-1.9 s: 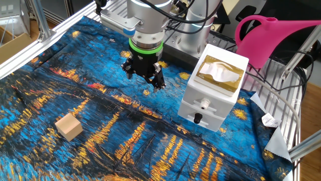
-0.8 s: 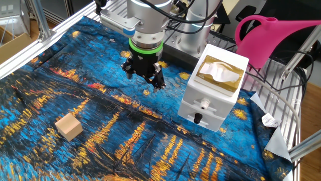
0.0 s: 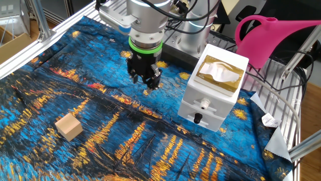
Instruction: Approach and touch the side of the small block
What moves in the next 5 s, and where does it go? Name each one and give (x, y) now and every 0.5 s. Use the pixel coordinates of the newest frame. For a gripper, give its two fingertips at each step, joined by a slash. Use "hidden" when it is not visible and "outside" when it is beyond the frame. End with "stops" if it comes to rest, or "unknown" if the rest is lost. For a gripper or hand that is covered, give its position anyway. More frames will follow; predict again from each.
gripper: (150, 92)/(135, 81) (145, 89)/(141, 86) (145, 91)/(142, 87) (143, 92)/(143, 92) (136, 98)/(136, 98) (126, 107)/(126, 107) (115, 114)/(115, 114) (111, 117)/(111, 117) stops

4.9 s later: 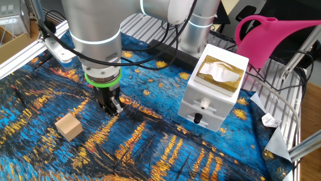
gripper: (111, 116)/(111, 116) (111, 117)/(111, 117) (111, 116)/(111, 116) (111, 117)/(111, 117) (113, 115)/(113, 115) (108, 120)/(108, 120) (109, 119)/(109, 119) (95, 131)/(95, 131) (91, 130)/(91, 130) (86, 132)/(86, 132) (81, 135)/(81, 135)

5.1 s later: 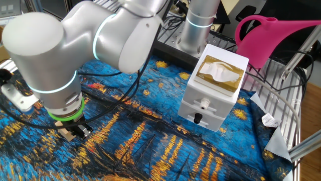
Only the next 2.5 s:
gripper: (81, 135)/(81, 135) (79, 136)/(79, 136) (76, 138)/(76, 138) (73, 137)/(73, 137) (73, 137)/(73, 137) (83, 133)/(83, 133)

